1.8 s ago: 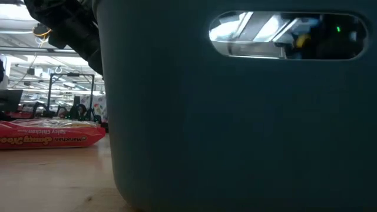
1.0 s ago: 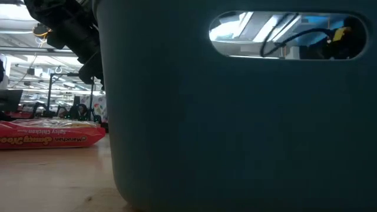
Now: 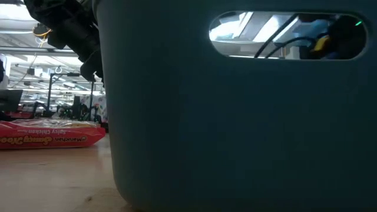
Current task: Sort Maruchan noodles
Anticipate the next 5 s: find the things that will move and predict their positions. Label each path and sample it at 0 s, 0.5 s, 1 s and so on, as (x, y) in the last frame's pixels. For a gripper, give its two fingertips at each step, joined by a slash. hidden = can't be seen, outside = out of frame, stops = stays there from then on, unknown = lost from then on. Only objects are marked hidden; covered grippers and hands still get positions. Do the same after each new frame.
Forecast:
left gripper: (144, 113)/(156, 107) (146, 112)/(158, 106) (146, 112)/(158, 106) (146, 111)/(158, 105) (145, 108)/(157, 102) (141, 106)/(153, 99) (136, 104)/(148, 95) (134, 104)/(146, 95) (132, 105)/(145, 96) stops
right gripper: (321, 124)/(342, 124) (353, 130)/(371, 130) (336, 130)/(353, 130) (338, 124)/(353, 124) (313, 126)/(327, 126) (317, 122)/(330, 122) (320, 119)/(332, 119) (308, 108)/(319, 108) (291, 95)/(302, 97) (274, 82)/(285, 85) (226, 52)/(234, 55)

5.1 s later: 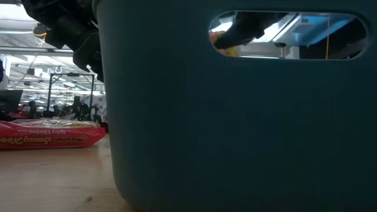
left gripper: (131, 105)/(145, 96) (147, 88)/(159, 77) (165, 71)/(174, 59) (161, 85)/(169, 75) (156, 100)/(165, 91) (156, 105)/(165, 99) (156, 106)/(165, 100) (146, 102)/(156, 97) (119, 105)/(131, 101) (81, 118)/(91, 114) (63, 124)/(76, 121)
right gripper: (214, 45)/(223, 48) (191, 65)/(199, 71) (188, 68)/(197, 74) (196, 78)/(206, 83) (203, 88)/(215, 93) (189, 91)/(200, 96) (188, 91)/(200, 97) (186, 78)/(197, 87) (214, 71)/(227, 82) (242, 69)/(256, 82) (245, 67)/(261, 81)

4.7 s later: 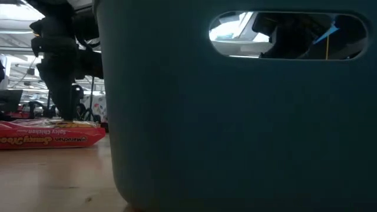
red spicy chicken noodle packet: (50, 134) (49, 134) (48, 134) (53, 128) (81, 99) (103, 75) hidden hidden hidden hidden hidden
left gripper: (65, 124)/(73, 121) (62, 124)/(77, 121) (60, 125)/(82, 121) (62, 119)/(88, 115) (83, 92)/(101, 86) (105, 68)/(116, 63) (131, 63)/(140, 57) (157, 58)/(164, 52) (174, 50)/(180, 44) stops
right gripper: (247, 68)/(262, 82) (244, 67)/(260, 80) (241, 66)/(258, 78) (237, 63)/(254, 75) (228, 53)/(241, 67) (218, 46)/(227, 61) (201, 48)/(209, 64) (184, 49)/(190, 67) (171, 47)/(177, 65) (162, 47)/(168, 59) (151, 42)/(157, 50)

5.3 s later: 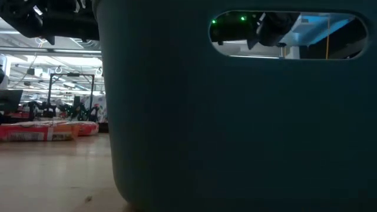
teal plastic basket: (243, 105) (243, 105) (243, 105) (243, 105) (243, 105) (243, 105) (245, 105) (237, 107) (214, 110) stops
red spicy chicken noodle packet: hidden hidden hidden hidden hidden hidden (245, 48) (234, 75) (209, 93) (206, 98) (206, 99)
left gripper: (174, 50)/(180, 44) (174, 50)/(180, 44) (171, 52)/(178, 45) (157, 65)/(165, 50) (138, 77)/(144, 64) (136, 77)/(142, 65) (135, 78)/(141, 66) (135, 78)/(141, 66) (134, 80)/(140, 69) (130, 84)/(137, 75) (130, 85)/(137, 77)
right gripper: (144, 38)/(150, 44) (144, 34)/(150, 40) (145, 33)/(151, 39) (153, 26)/(160, 32) (172, 11)/(182, 15) (210, 8)/(221, 9) (239, 33)/(252, 29) (235, 78)/(247, 73) (218, 89)/(229, 87) (212, 80)/(227, 83) (252, 70)/(269, 71)

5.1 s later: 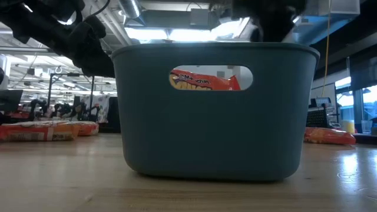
red noodle packet: (325, 135) (325, 135) (322, 136) (318, 136) (318, 136) (318, 136) (310, 137) (312, 138) stops
left gripper: (130, 85)/(137, 77) (130, 85)/(137, 77) (130, 85)/(137, 77) (130, 85)/(137, 77) (130, 85)/(137, 77) (130, 85)/(137, 77) (130, 85)/(137, 77) (130, 85)/(137, 77) (148, 81)/(156, 73) (179, 73)/(189, 66) (214, 79)/(226, 73)
right gripper: (262, 68)/(280, 68) (294, 111)/(309, 111) (299, 128)/(313, 128) (289, 124)/(304, 124) (291, 117)/(308, 115) (303, 131)/(321, 130) (300, 133)/(317, 132) (300, 133)/(318, 133) (306, 131)/(322, 134) (314, 126)/(328, 136) (317, 124)/(329, 136)

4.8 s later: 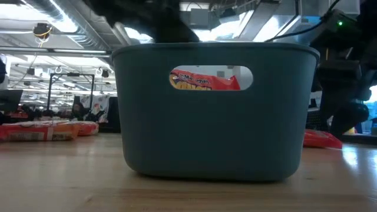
red noodle packet: (312, 139) (312, 139) (312, 138) (311, 135) (311, 132) (312, 126) (312, 124) (312, 124) (296, 98) (269, 53) (243, 20)
left gripper: (197, 68)/(209, 62) (240, 97)/(251, 89) (272, 122)/(283, 114) (283, 132)/(292, 125) (284, 132)/(293, 124) (287, 130)/(296, 123) (287, 130)/(296, 122) (268, 108)/(280, 100) (230, 88)/(242, 79) (186, 77)/(195, 68) (150, 68)/(157, 59)
right gripper: (319, 124)/(331, 137) (314, 125)/(326, 134) (310, 125)/(324, 133) (307, 122)/(327, 134) (306, 116)/(326, 134) (306, 110)/(322, 131) (305, 112)/(321, 130) (304, 115)/(321, 129) (290, 87)/(306, 102) (266, 41)/(282, 58) (245, 9)/(260, 26)

